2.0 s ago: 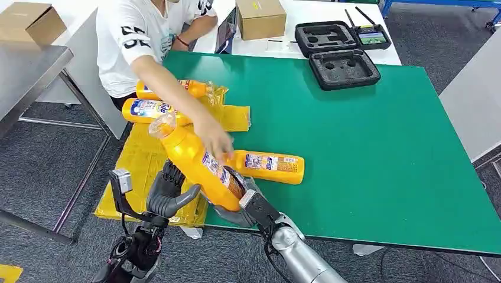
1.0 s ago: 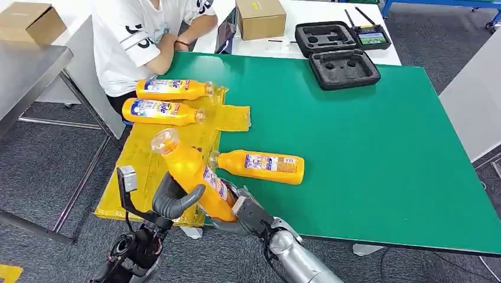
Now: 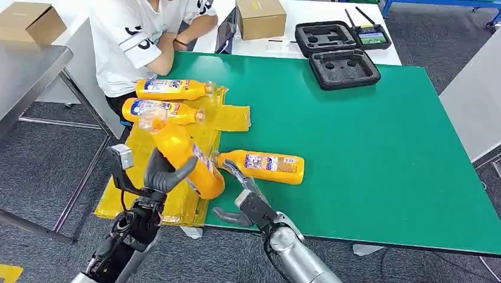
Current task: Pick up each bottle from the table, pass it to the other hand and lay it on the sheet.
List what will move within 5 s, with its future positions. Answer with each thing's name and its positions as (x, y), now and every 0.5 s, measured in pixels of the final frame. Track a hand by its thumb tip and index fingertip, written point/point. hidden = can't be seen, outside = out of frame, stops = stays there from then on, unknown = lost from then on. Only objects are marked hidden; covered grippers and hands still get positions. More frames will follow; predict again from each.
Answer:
orange detergent bottle: (186, 157) (121, 134) (120, 123) (131, 133) (141, 144) (145, 152) (143, 160) (143, 167) stops
left robot hand: (195, 159)/(174, 131) (139, 134)/(106, 120) (134, 134)/(116, 96) (146, 146)/(139, 111) (158, 158)/(163, 127) (161, 168)/(172, 137) (159, 178)/(171, 143) (160, 187)/(172, 149) (168, 156)/(169, 123) (142, 125)/(127, 99) (120, 133)/(89, 114)
right robot hand: (214, 210)/(225, 162) (245, 184)/(249, 139) (282, 172)/(294, 113) (261, 173)/(285, 111) (240, 173)/(276, 109) (229, 174)/(269, 109) (226, 176)/(262, 111) (222, 177)/(257, 113) (219, 179)/(253, 115) (214, 185)/(242, 121) (234, 183)/(252, 126)

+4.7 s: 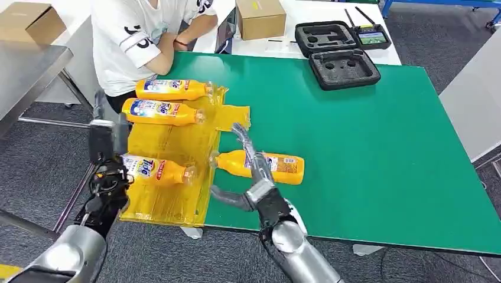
orange detergent bottle: (142, 169) (142, 169) (144, 168) (149, 149) (152, 137) stops
orange detergent bottle: (261, 166) (261, 166) (261, 165) (261, 164) (259, 166) (256, 170) (251, 169) (237, 147) (239, 144) (212, 164) (205, 174)
left robot hand: (123, 115)/(100, 91) (118, 145)/(82, 129) (121, 160)/(76, 144) (126, 163)/(81, 144) (128, 164)/(84, 144) (129, 164)/(86, 144) (130, 166)/(87, 146) (129, 172)/(88, 153) (145, 177)/(118, 154) (188, 186)/(170, 158) (204, 186)/(186, 152)
right robot hand: (211, 189)/(236, 124) (249, 179)/(262, 127) (266, 182)/(272, 137) (268, 188)/(270, 145) (268, 189)/(268, 149) (266, 189)/(263, 154) (262, 187)/(259, 155) (248, 174)/(253, 140) (248, 171)/(257, 137) (224, 196)/(231, 159) (216, 206)/(223, 170)
human hand on the left: (176, 37)/(184, 45) (181, 43)/(182, 53) (150, 108)/(142, 123) (135, 132)/(125, 151) (148, 100)/(144, 117) (165, 65)/(167, 78) (178, 37)/(186, 46) stops

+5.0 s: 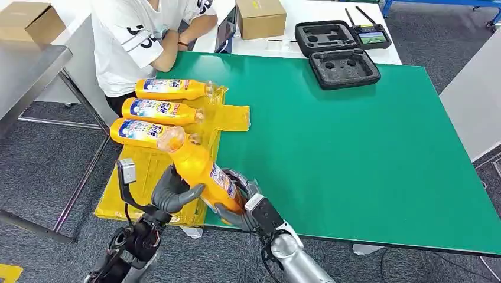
orange detergent bottle: (205, 174) (206, 178) (209, 180) (214, 182) (216, 180) (152, 139) (127, 127) (125, 139) (125, 154) (132, 163) (157, 156)
left robot hand: (204, 186)/(186, 152) (205, 187)/(199, 144) (213, 184)/(205, 145) (223, 181)/(207, 151) (228, 176)/(208, 148) (168, 134)/(137, 120) (145, 124)/(110, 110) (143, 142)/(121, 121) (143, 164)/(138, 137) (150, 180)/(159, 147) (173, 173)/(183, 142)
right robot hand: (216, 206)/(223, 170) (219, 208)/(226, 172) (218, 209)/(226, 174) (218, 210)/(228, 176) (219, 207)/(230, 174) (230, 191)/(247, 146) (258, 183)/(257, 133) (257, 176)/(265, 124) (249, 170)/(274, 116) (234, 165)/(271, 107) (200, 164)/(231, 99)

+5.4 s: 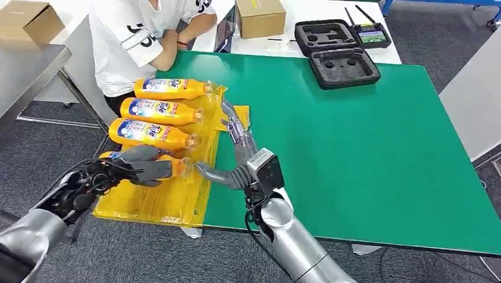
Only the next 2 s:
orange detergent bottle: (143, 166) (128, 170) (139, 172) (146, 171) (146, 172)
left robot hand: (159, 184)/(167, 152) (144, 189)/(154, 158) (153, 194)/(168, 164) (159, 194)/(177, 164) (159, 196)/(186, 162)
right robot hand: (196, 165)/(223, 102) (196, 170)/(221, 109) (197, 171)/(222, 110) stops

